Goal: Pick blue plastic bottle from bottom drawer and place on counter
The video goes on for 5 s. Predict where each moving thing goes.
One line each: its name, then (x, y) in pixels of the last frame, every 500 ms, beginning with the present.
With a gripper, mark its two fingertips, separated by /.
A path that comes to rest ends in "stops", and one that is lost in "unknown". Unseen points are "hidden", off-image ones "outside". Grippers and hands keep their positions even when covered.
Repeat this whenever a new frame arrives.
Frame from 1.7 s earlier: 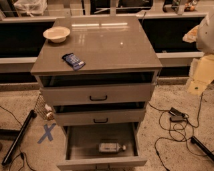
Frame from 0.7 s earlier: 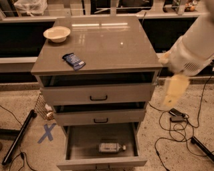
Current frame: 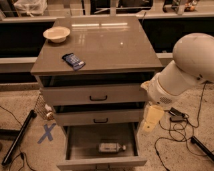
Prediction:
robot gripper: (146, 131)/(141, 86) (136, 138)/(133, 96) (127, 146)/(127, 107) (122, 152)/(123, 115) (119, 151)/(120, 117) (117, 151)/(118, 118) (113, 154)/(114, 123) (110, 158)/(110, 127) (109, 156)/(110, 124) (115, 158)/(116, 127) (115, 159)/(116, 128)

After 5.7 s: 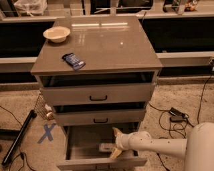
robot gripper: (111, 158)/(113, 128) (111, 156)/(114, 127) (112, 152)/(116, 129) (113, 148)/(115, 135) (113, 146)/(114, 135) (113, 152)/(116, 131) (114, 156)/(115, 130) (113, 157)/(113, 130) (113, 155)/(112, 132) (113, 154)/(111, 134) (113, 154)/(112, 135)

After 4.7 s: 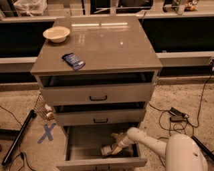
blue-labelled plastic bottle: (112, 149) (112, 148) (112, 147) (112, 147) (119, 143) (127, 140) (129, 145) (132, 146) (139, 149) (144, 144) (146, 143)
robot gripper: (113, 154)/(111, 135) (113, 154)/(112, 136) (113, 153)/(111, 139) (113, 153)/(112, 140) (120, 149)/(120, 136) (127, 147)/(128, 133) (130, 153)/(130, 138) (133, 154)/(132, 138) (140, 157)/(140, 140) (146, 154)/(146, 134) (148, 152)/(149, 132)

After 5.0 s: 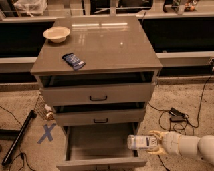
blue-labelled plastic bottle: (146, 143) (152, 135) (163, 121) (164, 112) (165, 104) (162, 95) (158, 86) (157, 84) (157, 78) (155, 72) (153, 66)
robot gripper: (148, 152)/(149, 132) (153, 145)/(153, 125) (165, 131)/(163, 111) (166, 123)/(165, 102) (167, 114)/(166, 94) (163, 105)/(162, 85) (160, 95)/(158, 77) (158, 94)/(157, 76) (158, 88)/(156, 70) (156, 81)/(155, 63) (153, 75)/(153, 57)

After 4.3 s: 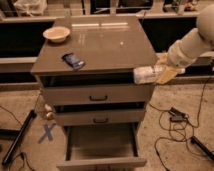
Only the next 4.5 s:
blue-labelled plastic bottle: (156, 73) (154, 68) (151, 62) (148, 56) (140, 51) (132, 50) (129, 48) (128, 47) stops
robot gripper: (157, 83)/(156, 65) (154, 77)/(154, 59) (151, 72)/(152, 54) (147, 65)/(149, 48) (139, 59)/(143, 43) (130, 58)/(135, 42) (127, 56)/(132, 42) (126, 59)/(134, 38) (130, 58)/(138, 33) (134, 56)/(140, 30)

